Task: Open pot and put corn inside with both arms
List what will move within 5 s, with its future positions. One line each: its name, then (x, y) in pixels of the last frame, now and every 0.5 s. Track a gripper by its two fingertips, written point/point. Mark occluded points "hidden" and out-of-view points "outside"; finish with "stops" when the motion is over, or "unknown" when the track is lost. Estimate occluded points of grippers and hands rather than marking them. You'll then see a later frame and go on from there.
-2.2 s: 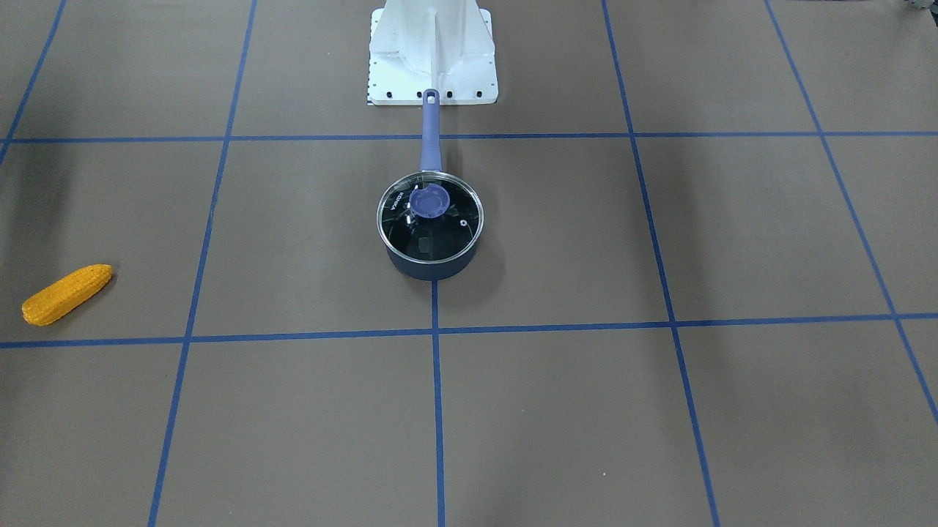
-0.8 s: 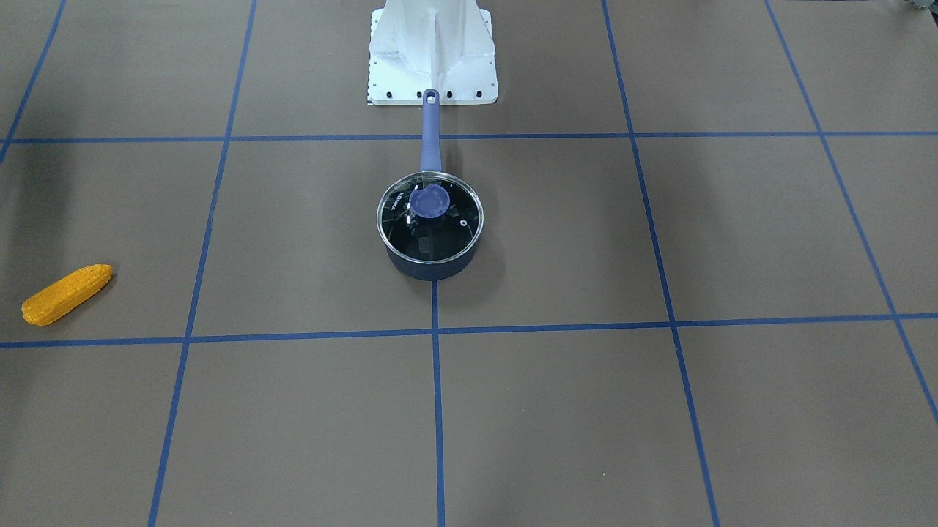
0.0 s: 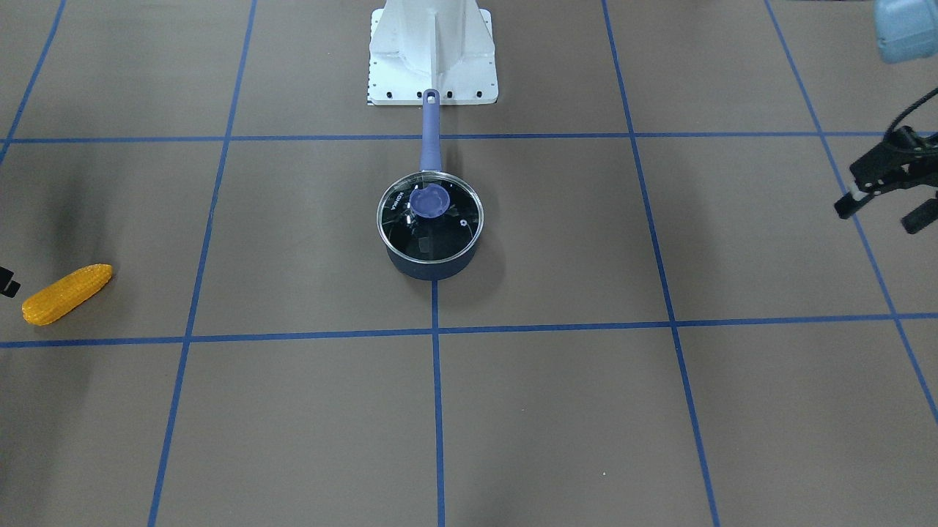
yellow corn cob: (67, 294) (67, 294) (67, 294) (67, 294) (68, 295) (68, 296) (69, 297) (78, 302) (85, 308) (88, 321) (90, 332)
robot's left gripper: (909, 227)/(846, 212) (725, 192)/(660, 184) (632, 169)/(567, 163) (585, 170)/(521, 167) (580, 171)/(516, 168) (580, 170)/(516, 167) (579, 165)/(514, 161) (577, 165)/(512, 161) (542, 180)/(479, 178) (490, 191)/(430, 191) (463, 204)/(405, 205)
robot's right gripper: (11, 289)/outside (28, 325)/outside (44, 324)/outside (65, 318)/(15, 303) (77, 302)/(30, 288) (87, 301)/(42, 288) (87, 301)/(56, 292) (91, 303)/(67, 296) (98, 314)/(77, 307) (101, 329)/(78, 321) (103, 337)/(80, 329)

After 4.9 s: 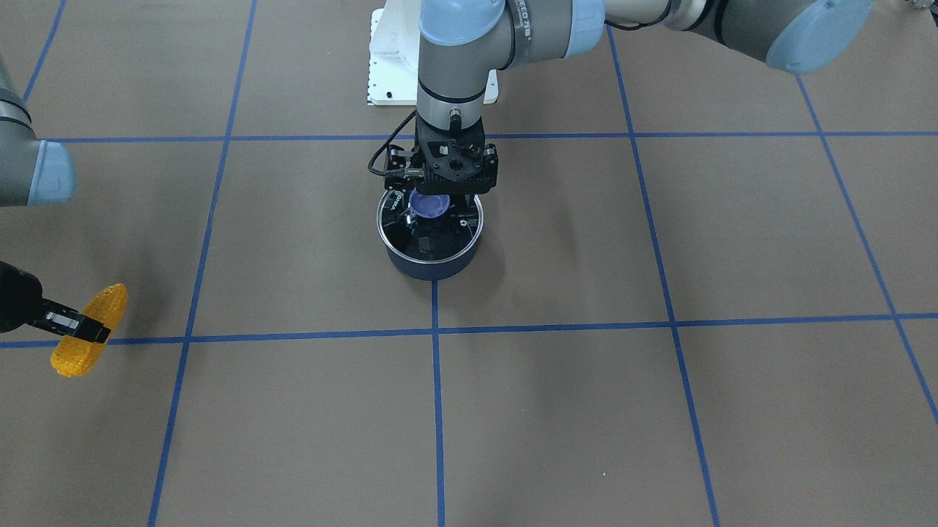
yellow corn cob: (89, 331) (90, 333) (90, 336) (93, 338) (144, 321) (196, 305) (310, 268) (389, 237) (420, 216) (427, 210) (428, 234)
glass lid with blue knob: (429, 215) (429, 215) (429, 215) (431, 215) (481, 208) (532, 201) (630, 218) (701, 235) (736, 246) (747, 242) (748, 243)
robot's left gripper: (468, 202)/(410, 203) (459, 212)/(403, 213) (456, 214)/(404, 215) (449, 215)/(412, 215) (485, 200)/(447, 196) (575, 202)/(537, 194) (658, 221)/(621, 211) (729, 243)/(693, 231) (761, 253)/(728, 240) (771, 248)/(738, 236) (772, 249)/(739, 237)
robot's right gripper: (103, 336)/(80, 328) (102, 339)/(78, 331) (99, 341)/(76, 333) (105, 345)/(81, 336) (136, 339)/(114, 328) (236, 308)/(214, 296) (335, 281)/(313, 271) (413, 239)/(389, 230) (438, 218)/(415, 211) stops

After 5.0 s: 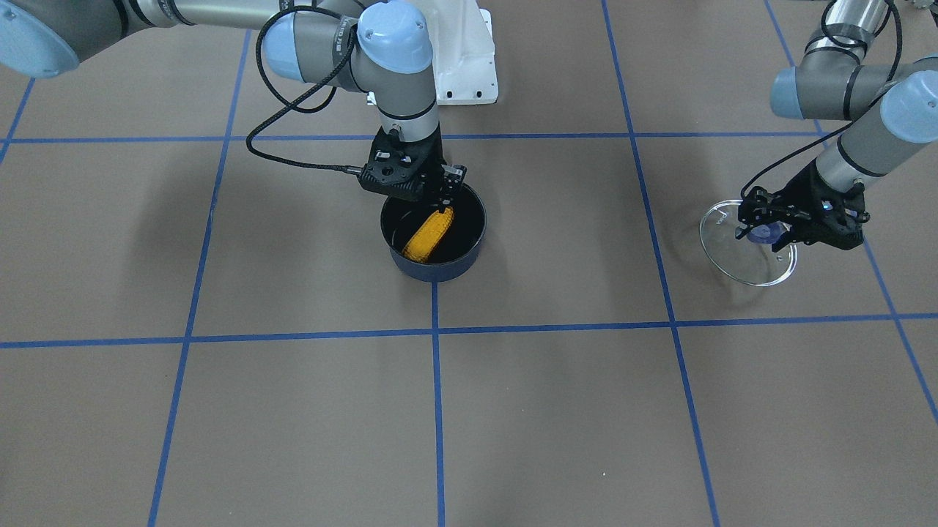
glass lid with blue knob: (747, 243) (749, 248) (750, 253) (749, 256) (746, 259) stops
robot's left gripper: (772, 249)/(739, 237) (772, 248)/(740, 237) (774, 257)/(741, 246) (773, 263)/(740, 253) (772, 264)/(737, 252) (786, 258)/(738, 241) (924, 246)/(871, 225) outside outside outside outside
robot's right gripper: (441, 212)/(413, 206) (440, 224)/(396, 214) (424, 238)/(369, 225) (406, 243)/(348, 231) (340, 251)/(281, 239) (221, 276)/(158, 265) (43, 305)/outside outside outside outside outside

